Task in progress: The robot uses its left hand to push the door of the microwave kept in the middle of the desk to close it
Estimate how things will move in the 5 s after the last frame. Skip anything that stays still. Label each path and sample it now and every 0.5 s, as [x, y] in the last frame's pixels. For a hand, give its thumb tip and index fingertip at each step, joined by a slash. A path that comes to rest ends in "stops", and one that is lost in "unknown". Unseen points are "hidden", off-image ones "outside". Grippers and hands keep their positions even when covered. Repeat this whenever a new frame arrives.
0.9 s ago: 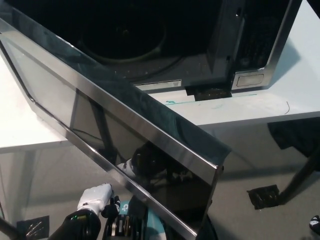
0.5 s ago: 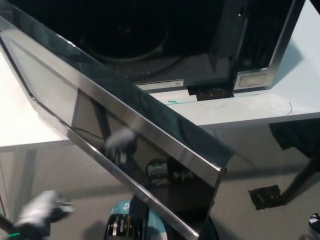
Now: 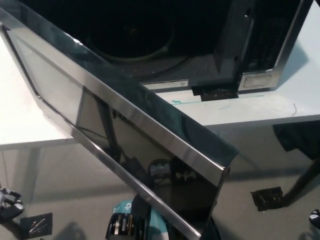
black and steel microwave door: [113, 121] [111, 121] [111, 121] [113, 121] [125, 103] [139, 75] [136, 51] [131, 47] [134, 46] [137, 46] [138, 46]
left robot hand: [19, 201]/[21, 196] [30, 184]/[37, 175] [38, 149]/[48, 144] [67, 131]/[80, 126] [141, 129]/[153, 124] [175, 125]/[186, 118] [180, 78]/[185, 70] [229, 72]/[214, 56] [203, 86]/[205, 77] [137, 118]/[134, 88] [94, 139]/[83, 92]
right robot hand: [316, 211]/[319, 206] [317, 212]/[319, 208] [317, 213]/[319, 208] [318, 217]/[319, 212] [318, 219]/[319, 214] [318, 219]/[319, 214] [306, 225]/[318, 218] [302, 230]/[317, 222] [301, 234]/[316, 226] [301, 231]/[317, 223] [302, 228]/[317, 220]

